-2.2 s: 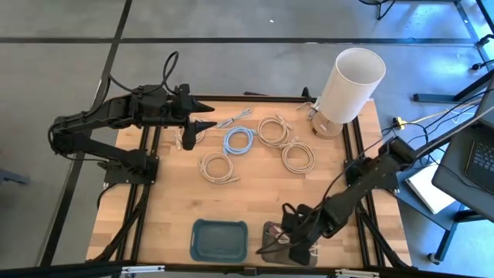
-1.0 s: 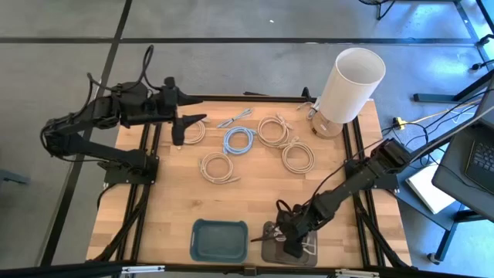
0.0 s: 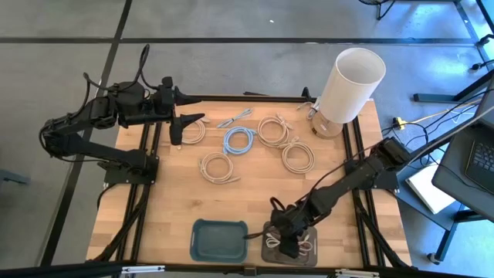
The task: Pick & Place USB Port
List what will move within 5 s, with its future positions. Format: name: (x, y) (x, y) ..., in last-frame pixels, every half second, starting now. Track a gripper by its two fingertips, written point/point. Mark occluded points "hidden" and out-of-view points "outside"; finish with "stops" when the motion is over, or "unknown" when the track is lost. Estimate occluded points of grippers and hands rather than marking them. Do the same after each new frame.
robot's left gripper: (202, 101)/(205, 114) (202, 101)/(205, 114) (209, 105)/(213, 117) (232, 107)/(236, 116) (235, 117)/(237, 122) (233, 116)/(235, 121) (234, 117)/(236, 121) (231, 107)/(233, 111) (229, 105)/(231, 108) (233, 114)/(236, 119) (231, 111)/(236, 117)
robot's right gripper: (282, 248)/(284, 237) (280, 216)/(280, 204) (288, 145)/(288, 145) (306, 158)/(306, 158) (321, 169)/(321, 169) (315, 156)/(314, 155) (309, 151)/(309, 146) (308, 149)/(308, 145) (308, 148)/(307, 144) (306, 153)/(306, 149) (307, 153)/(306, 149)

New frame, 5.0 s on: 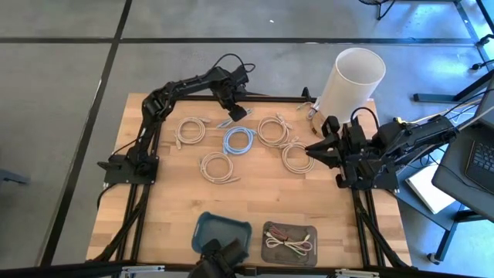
teal plastic tray: (222, 237) (222, 237) (222, 237) (222, 237) (222, 234) (222, 231) (222, 229) (222, 229) (222, 224) (222, 219) (222, 214)
robot's left gripper: (231, 111)/(236, 117) (224, 116)/(228, 121) (235, 132)/(238, 138) (230, 132)/(233, 137) (237, 119)/(240, 124) (237, 112)/(241, 116) (237, 110)/(240, 113) (237, 124)/(238, 129) (238, 118)/(239, 122) (236, 113)/(238, 117) (236, 113)/(239, 117)

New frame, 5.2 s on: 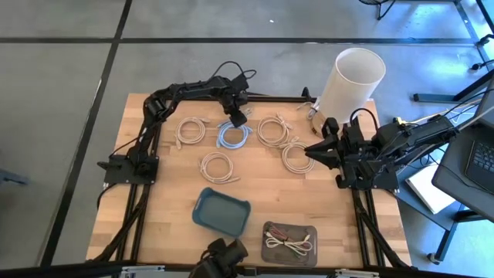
light blue bundled USB cable: (235, 118) (235, 118) (235, 118) (237, 113) (240, 108) (243, 103) hidden (211, 193) (220, 193) (228, 194) (246, 180)
robot's left gripper: (236, 117)/(238, 120) (236, 114)/(238, 118) (233, 117)/(237, 122) (238, 112)/(238, 113) (247, 109)/(247, 109) (244, 102)/(244, 102) (220, 160)/(220, 160) (210, 190)/(210, 190) (211, 204)/(211, 204) (224, 197)/(224, 197) (253, 183)/(253, 183)
robot's right gripper: (306, 154)/(305, 150) (306, 155)/(305, 151) (306, 155)/(305, 151) (306, 155)/(305, 151) (306, 155)/(305, 152) (305, 157)/(305, 153) (318, 150)/(317, 146) (318, 149)/(316, 146) (317, 147)/(316, 143) stops

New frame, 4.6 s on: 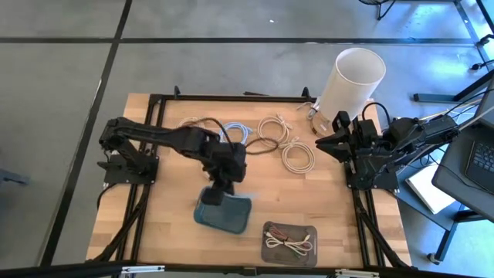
light blue bundled USB cable: (230, 194) (250, 176) (269, 159) (289, 141) (289, 142) (291, 141) (292, 141) (296, 172) (301, 212) (302, 236) (295, 236)
robot's left gripper: (232, 195)/(232, 195) (261, 172)/(261, 172) (277, 148)/(277, 148) (279, 139)/(279, 139) (281, 140)/(281, 140) (281, 140)/(281, 140) (283, 134)/(279, 143) (248, 113)/(248, 127) (224, 92)/(228, 104) (212, 95)/(217, 107) (212, 96)/(216, 107)
robot's right gripper: (317, 146)/(316, 142) (314, 146)/(314, 142) (308, 150)/(307, 146) (307, 151)/(306, 138) (283, 150)/(282, 137) (278, 144)/(278, 143) (278, 145)/(278, 144) (299, 157)/(299, 157) (300, 208)/(300, 208) (295, 233)/(295, 232) (294, 241)/(294, 241)

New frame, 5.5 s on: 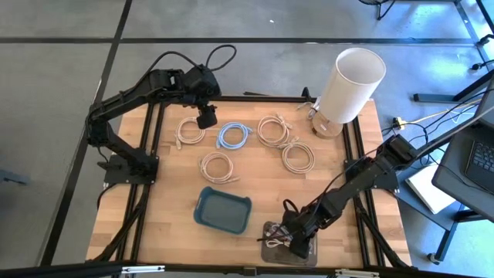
teal plastic tray: (222, 210) (222, 210) (222, 210) (222, 210) (222, 210) (223, 213) (223, 223) (224, 232) stops
robot's left gripper: (212, 96)/(215, 107) (211, 95)/(215, 106) (212, 103)/(214, 114) (209, 124)/(211, 134) (218, 161)/(218, 169) (222, 177)/(222, 183) (226, 204)/(226, 210) (219, 175)/(220, 181) (188, 140)/(190, 146) (186, 140)/(188, 145) (190, 140)/(192, 145)
robot's right gripper: (295, 243)/(295, 243) (292, 247)/(294, 243) (277, 239)/(279, 231) (289, 166)/(289, 165) (309, 139)/(309, 139) (330, 116)/(330, 116) (331, 109)/(331, 109) (329, 113)/(329, 113) stops

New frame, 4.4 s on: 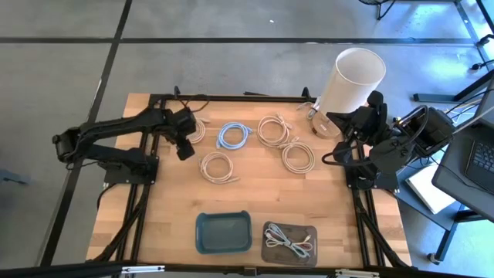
white coiled cable: (191, 131) (191, 131) (191, 131) (193, 131) (196, 130) (203, 142) (208, 188) (212, 236) (219, 240) (224, 240) (225, 239)
robot's left gripper: (185, 140)/(188, 146) (189, 140)/(192, 145) (190, 136)/(192, 142) (193, 138)/(193, 139) (190, 138)/(190, 139) (204, 148)/(204, 149) (213, 199)/(212, 199) (203, 246)/(202, 247) (215, 248)/(214, 248) (221, 248)/(220, 248) (219, 244)/(219, 245)
robot's right gripper: (328, 114)/(328, 114) (327, 112)/(327, 112) (325, 113)/(325, 113) (325, 114)/(325, 113) (325, 114)/(325, 113) (324, 112)/(325, 112) (321, 124)/(321, 123) (320, 121)/(321, 120) (318, 124)/(319, 123) stops

